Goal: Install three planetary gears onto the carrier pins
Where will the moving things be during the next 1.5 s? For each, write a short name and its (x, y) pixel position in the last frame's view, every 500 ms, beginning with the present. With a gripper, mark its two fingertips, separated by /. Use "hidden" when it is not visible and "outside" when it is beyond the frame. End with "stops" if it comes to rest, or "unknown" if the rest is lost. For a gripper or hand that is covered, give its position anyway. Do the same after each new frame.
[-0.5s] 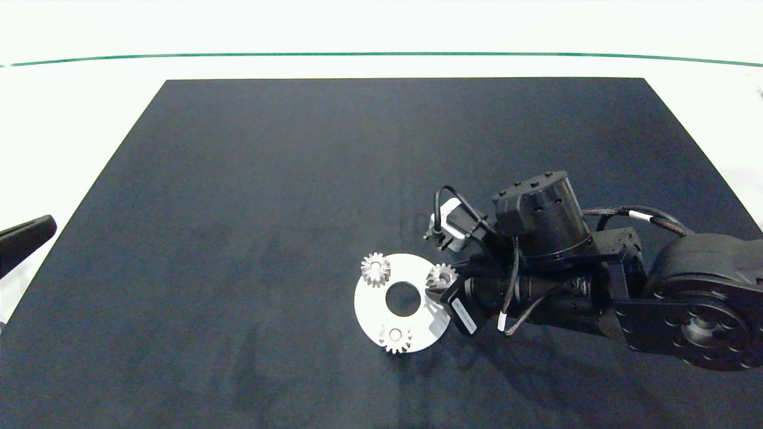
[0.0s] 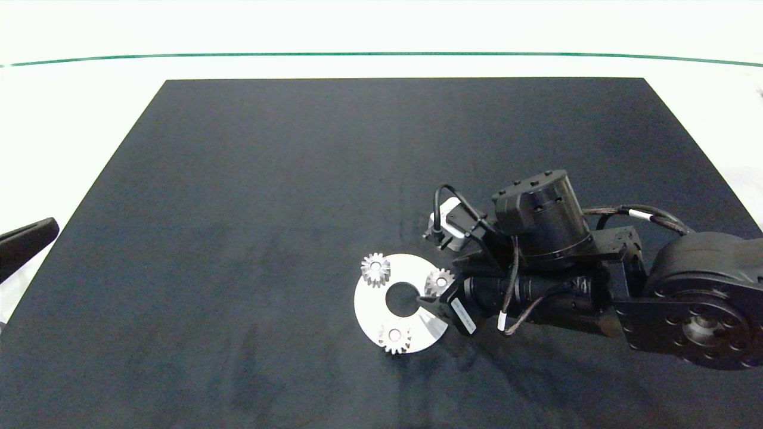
robot's left gripper: outside/(46, 222) outside/(25, 218) outside outside
robot's right gripper: (415, 302)/(459, 256) (453, 285)/(505, 240) (611, 252)/(683, 217) outside

